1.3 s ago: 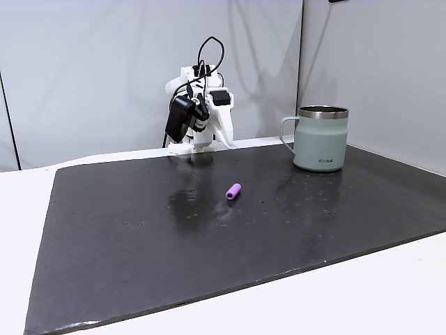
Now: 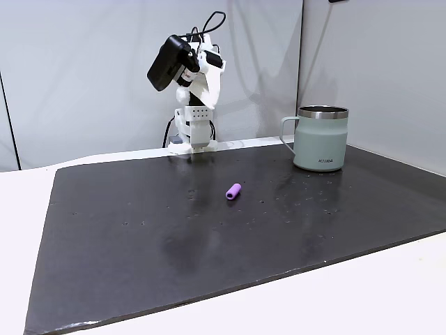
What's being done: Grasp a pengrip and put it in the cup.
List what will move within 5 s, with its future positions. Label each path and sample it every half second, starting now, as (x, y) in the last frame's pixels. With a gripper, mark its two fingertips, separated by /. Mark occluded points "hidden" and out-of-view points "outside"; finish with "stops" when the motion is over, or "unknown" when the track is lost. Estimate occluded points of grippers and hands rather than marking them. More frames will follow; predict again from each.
purple pengrip: (233, 191) (233, 191) (233, 191) (233, 191) (233, 191) (235, 181) (236, 168) (238, 155) (276, 117) (317, 82) (329, 82)
white robot gripper: (211, 109)/(214, 107) (208, 119)/(215, 115) (204, 129)/(216, 123) (209, 150)/(229, 145) (215, 174)/(244, 170) (222, 172)/(246, 169) (228, 164)/(245, 161) (234, 157)/(244, 154) (273, 120)/(281, 117) (314, 85)/(321, 80) (325, 86)/(336, 78)

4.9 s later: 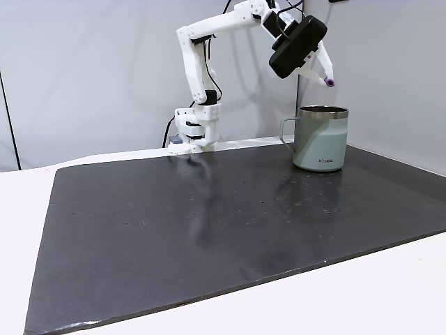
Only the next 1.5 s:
white robot gripper: (325, 84)/(332, 80) (324, 93)/(349, 74) (322, 96)/(347, 77) (321, 98)/(346, 79)

